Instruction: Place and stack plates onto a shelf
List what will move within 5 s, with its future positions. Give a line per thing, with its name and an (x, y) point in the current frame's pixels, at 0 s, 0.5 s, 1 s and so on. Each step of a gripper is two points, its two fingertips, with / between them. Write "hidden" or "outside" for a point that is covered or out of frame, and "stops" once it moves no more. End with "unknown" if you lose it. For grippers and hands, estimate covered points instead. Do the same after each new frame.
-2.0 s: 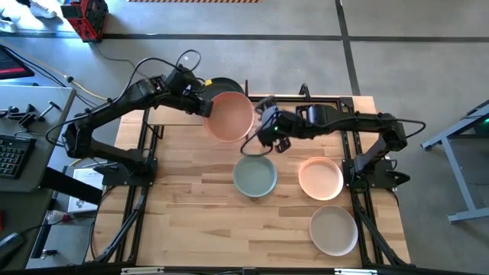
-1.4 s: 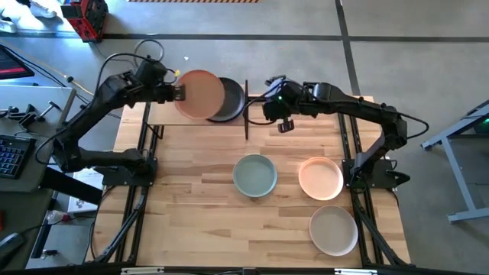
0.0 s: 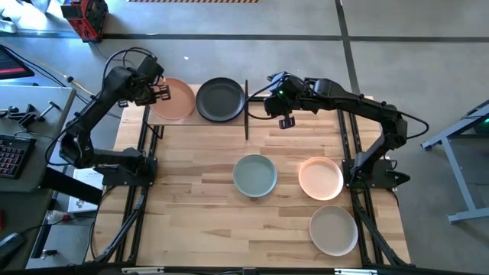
robot's left gripper: (148, 101)/(148, 101) (151, 102)/(151, 102) (150, 103)/(153, 103) (165, 111)/(168, 112) (181, 123)/(184, 124) (189, 141)/(191, 143) (202, 151)/(203, 153) (205, 156)/(207, 159) (209, 158)/(210, 161) stops
robot's right gripper: (271, 104)/(270, 98) (271, 105)/(270, 99) (272, 105)/(271, 99) (273, 118)/(273, 112) (277, 133)/(280, 128) (284, 166)/(288, 162) (292, 184)/(296, 180) (300, 191)/(304, 188) (301, 193)/(306, 190) (304, 192)/(308, 190) (303, 193)/(303, 193)

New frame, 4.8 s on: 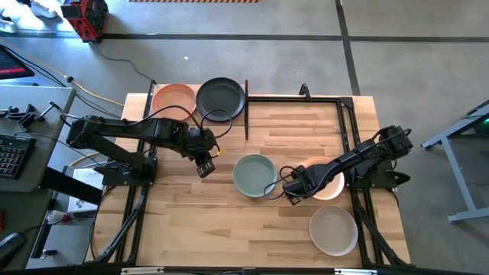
light peach plate: (321, 178) (312, 175) (298, 155) (281, 125) (265, 102) (256, 106) (252, 111) (248, 116) (243, 120) (241, 122) (238, 121)
robot's left gripper: (210, 156)/(211, 159) (210, 155)/(212, 157) (210, 148)/(212, 150) (215, 137)/(217, 138) (222, 120)/(224, 121) (220, 110)/(222, 110) (221, 100)/(223, 99) (215, 108)/(217, 107) (216, 112)/(218, 111) (210, 116)/(213, 116) (210, 116)/(213, 116)
robot's right gripper: (305, 192)/(306, 191) (299, 190)/(299, 190) (291, 174)/(291, 174) (280, 142)/(280, 142) (270, 124)/(270, 124) (270, 127)/(270, 127) (270, 128)/(270, 128) (269, 132)/(269, 132) (264, 137)/(264, 137) (261, 137)/(261, 137) (259, 136)/(259, 136)

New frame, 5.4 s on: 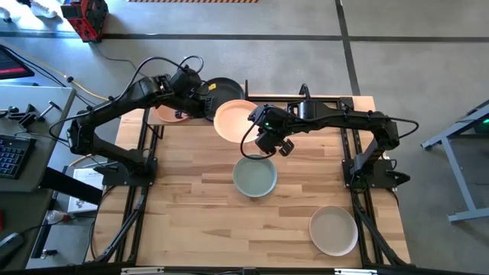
light peach plate: (238, 121) (239, 120) (239, 118) (239, 117) (239, 115) (237, 116) (226, 112) (199, 97) (172, 95) stops
robot's left gripper: (211, 116)/(214, 115) (215, 117)/(218, 116) (217, 117)/(219, 117) (216, 116)/(219, 116) (217, 115)/(217, 115) (217, 113)/(217, 114) (206, 112)/(206, 112) (176, 101)/(176, 101) (148, 102)/(148, 102) stops
robot's right gripper: (259, 136)/(259, 136) (259, 135)/(259, 135) (263, 136)/(263, 136) (259, 132)/(259, 132) (258, 133)/(258, 133) (258, 129)/(257, 128) (262, 131)/(259, 125) stops

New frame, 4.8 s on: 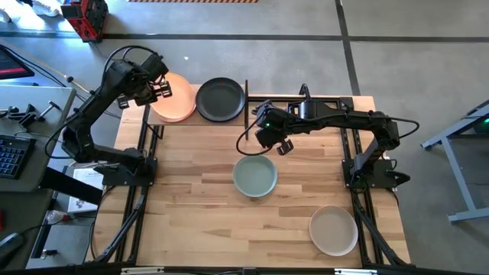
robot's left gripper: (148, 101)/(148, 101) (149, 99)/(149, 99) (148, 100)/(150, 99) (163, 109)/(165, 109) (190, 118)/(192, 119) (197, 137)/(199, 139) (199, 141)/(200, 143) (204, 143)/(205, 145) stops
robot's right gripper: (265, 133)/(261, 127) (265, 133)/(261, 127) (265, 133)/(261, 127) (271, 137)/(269, 130) (285, 150)/(286, 143) (286, 180)/(288, 173) (297, 199)/(304, 195) (304, 220)/(311, 217) (308, 230)/(315, 228) (310, 240)/(317, 238) (310, 243)/(317, 240)

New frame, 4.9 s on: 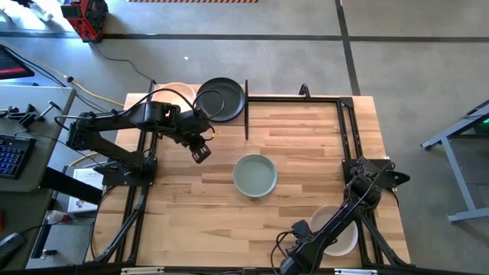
beige plate: (333, 231) (332, 231) (329, 217) (314, 185) (294, 151) (275, 120) (256, 109) (246, 117) (240, 125) stops
robot's left gripper: (204, 143)/(205, 145) (204, 143)/(205, 145) (204, 143)/(205, 145) (204, 142)/(205, 143) (202, 131)/(203, 132) (201, 128)/(204, 131) (204, 120)/(209, 120) (206, 102)/(211, 102) (209, 106)/(214, 105) (217, 115)/(221, 115) (219, 119)/(223, 119)
robot's right gripper: (310, 241)/(317, 238) (312, 242)/(315, 241) (313, 231)/(313, 231) (300, 201)/(300, 201) (284, 170)/(284, 170) (276, 142)/(276, 142) (264, 130)/(264, 130) (266, 135)/(266, 135) (263, 139)/(263, 139) stops

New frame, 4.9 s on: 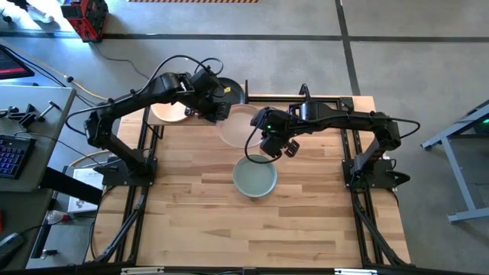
beige plate: (241, 126) (240, 125) (236, 123) (220, 119) (199, 110) (178, 101) (173, 99) stops
robot's left gripper: (218, 119)/(223, 119) (220, 118)/(221, 118) (219, 117)/(219, 117) (198, 109)/(198, 109) (160, 98)/(161, 98) (149, 99)/(149, 99) (149, 101)/(149, 101) (148, 101)/(149, 100) (147, 101)/(150, 100) (165, 111)/(168, 111) (179, 125)/(181, 126)
robot's right gripper: (263, 139)/(263, 139) (263, 138)/(263, 138) (262, 136)/(261, 134) (266, 138)/(263, 132) (268, 138)/(264, 132) (268, 139)/(265, 133) (269, 139)/(266, 133) (270, 139)/(267, 133) (270, 139)/(267, 133) (277, 146)/(276, 140) (276, 158)/(278, 153)

